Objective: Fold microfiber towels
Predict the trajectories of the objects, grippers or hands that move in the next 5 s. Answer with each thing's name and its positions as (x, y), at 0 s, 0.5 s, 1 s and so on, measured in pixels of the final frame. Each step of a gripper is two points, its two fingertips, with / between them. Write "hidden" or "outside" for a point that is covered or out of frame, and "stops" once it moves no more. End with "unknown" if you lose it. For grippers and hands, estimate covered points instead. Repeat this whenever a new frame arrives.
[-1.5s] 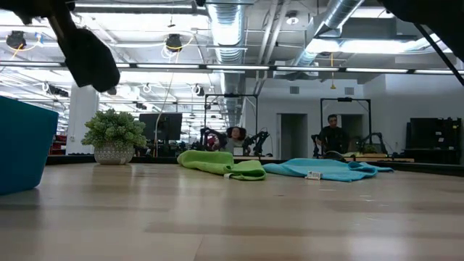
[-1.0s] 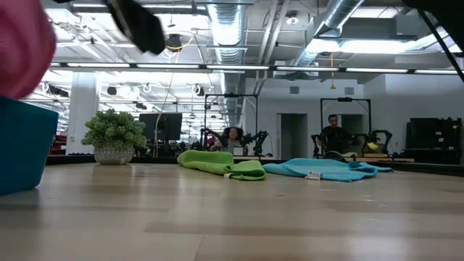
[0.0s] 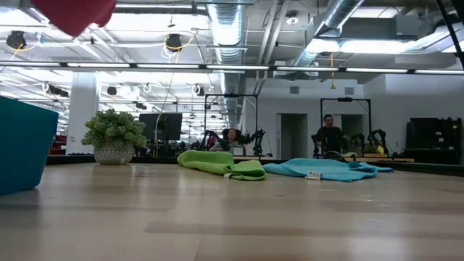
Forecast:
teal plastic bin: (23, 144) (23, 144) (23, 144) (26, 144) (40, 143) (52, 142) (64, 143) (75, 144) stops
robot's left gripper: outside outside outside outside outside outside (111, 5)/outside (113, 10)/outside outside outside outside
robot's right gripper: outside outside outside outside outside/(5, 106) (61, 101)/(89, 117) (73, 83)/(97, 96) (53, 115)/(81, 126) outside outside outside

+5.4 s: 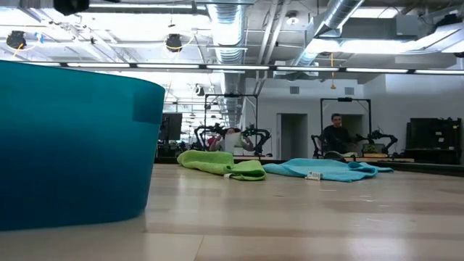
teal plastic bin: (75, 144) (75, 144) (55, 143) (37, 142) (29, 142) stops
blue microfiber towel: (326, 170) (326, 170) (326, 170) (326, 170) (326, 170) (330, 170) (336, 170) (373, 178) (389, 181) (390, 181) (384, 176)
robot's left gripper: (122, 1)/outside (179, 72)/(190, 45) (159, 126)/(167, 106) (96, 120)/(94, 104) (172, 14)/outside (189, 15)/outside (227, 44)/(235, 17) (291, 92)/(297, 75) (352, 134)/(361, 129) (338, 171)/(343, 174) (336, 176)/(339, 177)
robot's right gripper: outside (373, 19)/(376, 28) (373, 54)/(377, 60) (358, 96)/(360, 99) (336, 149)/(337, 150) (345, 184)/(344, 183) (372, 171)/(371, 172) outside outside outside outside

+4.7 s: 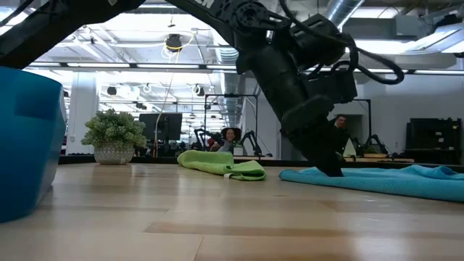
blue microfiber towel: (390, 181) (380, 172) (371, 163) (363, 150) (358, 129) (354, 109) (347, 100) (331, 110) (326, 106) (318, 98) (311, 100)
robot's left gripper: (336, 175)/(340, 178) (335, 175)/(337, 175) (326, 146)/(327, 146) (313, 124)/(313, 123) (309, 65)/(310, 63) (289, 38)/(289, 37) (283, 5)/(283, 3) outside (269, 12)/(269, 12) (262, 20)/(262, 20) (267, 27)/(267, 27)
robot's right gripper: outside outside outside outside outside outside outside outside (352, 31)/(352, 32) (354, 14)/(355, 14) (367, 31)/(368, 31)

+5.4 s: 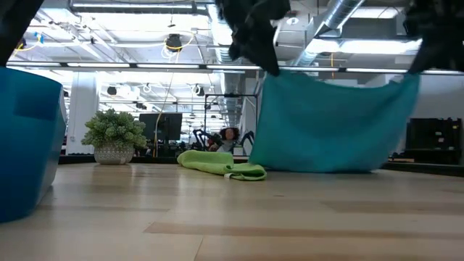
blue microfiber towel: (332, 125) (347, 138) (354, 136) (361, 138) (368, 149) (371, 157) (371, 157) (370, 176) stops
robot's left gripper: (277, 75)/(277, 75) (267, 103)/(267, 103) (248, 100)/(248, 100) (278, 96)/(278, 96) (291, 113)/(291, 113) (287, 132)/(287, 132) (290, 129)/(290, 129) (282, 131)/(292, 129) (300, 121)/(297, 112) (287, 148)/(286, 148) (275, 166)/(273, 169)
robot's right gripper: (411, 73)/(412, 74) outside outside outside outside outside outside outside outside outside outside

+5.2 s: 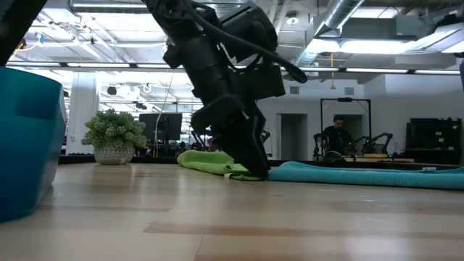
blue microfiber towel: (370, 176) (370, 176) (370, 176) (370, 176) (370, 176) (371, 176) (370, 176) (358, 167) (359, 158) (362, 159) (361, 164)
robot's left gripper: (270, 173)/(266, 176) (265, 178)/(263, 180) (228, 173)/(225, 173) (279, 142)/(274, 142) (283, 170)/(276, 176) (272, 188)/(270, 190) (263, 194)/(263, 194) (249, 159)/(249, 159) (269, 131)/(269, 131) (271, 138)/(271, 138) (268, 140)/(272, 138)

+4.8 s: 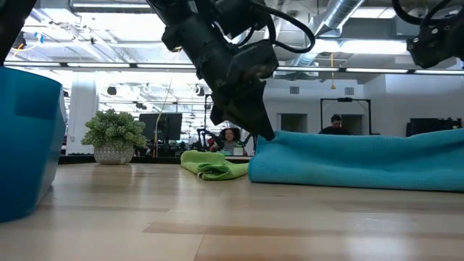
blue microfiber towel: (362, 161) (360, 168) (357, 174) (357, 175) (353, 177) (341, 180) stops
robot's left gripper: (270, 139)/(271, 138) (266, 141)/(273, 137) (296, 115)/(303, 104) (284, 167)/(286, 166) (257, 191)/(259, 191) (247, 181)/(249, 180) (334, 102)/(343, 87) (344, 120)/(344, 119) (356, 166)/(356, 166) (338, 177)/(338, 177) (335, 178)/(335, 178)
robot's right gripper: outside outside (458, 117)/outside outside outside outside outside outside outside outside outside

